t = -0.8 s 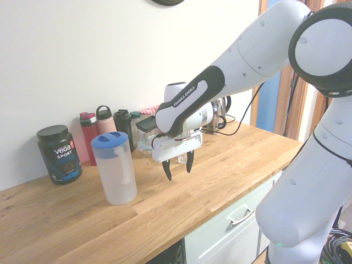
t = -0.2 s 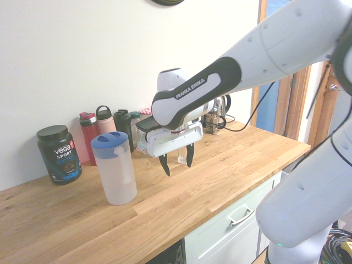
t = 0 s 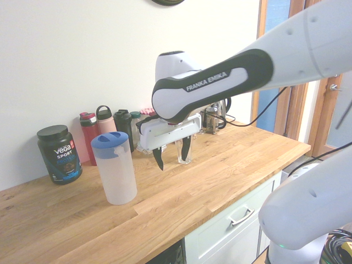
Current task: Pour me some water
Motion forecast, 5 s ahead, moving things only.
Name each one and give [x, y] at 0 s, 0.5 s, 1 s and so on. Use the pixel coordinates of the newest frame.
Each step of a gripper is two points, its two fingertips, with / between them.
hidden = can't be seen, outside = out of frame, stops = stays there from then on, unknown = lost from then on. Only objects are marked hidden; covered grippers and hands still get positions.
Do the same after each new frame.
translucent pitcher with blue lid: [115, 168] [115, 168] [115, 168] [116, 167] [116, 166] [119, 164] [133, 156] [162, 152] [180, 146] [188, 138] [195, 131]
robot gripper: [162, 170]/[184, 161] [123, 176]/[149, 165] [106, 170]/[132, 161] [112, 169]/[132, 160] [118, 167]/[131, 161] [125, 163]/[134, 157] [141, 153]/[149, 145] [176, 143]/[180, 138] [196, 135]/[197, 131] [201, 127]/[202, 124] [207, 119]/[206, 117]

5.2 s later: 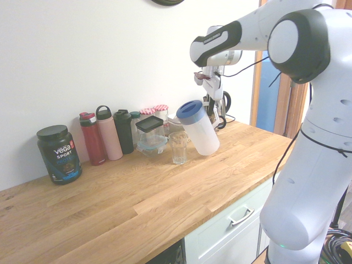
translucent pitcher with blue lid: [199, 128] [199, 121] [200, 114] [200, 120] [201, 119] [212, 114] [220, 128] [204, 138] [171, 149] [139, 161] [111, 170]
robot gripper: [210, 116]/[208, 114] [208, 110]/[207, 108] [207, 103]/[207, 102] [205, 112]/[204, 111] [206, 112]/[206, 110] [224, 102]/[222, 100] [233, 117]/[233, 113] [217, 129]/[220, 126] [180, 143]/[185, 139] [142, 156]/[150, 152] [110, 168]/[119, 162]

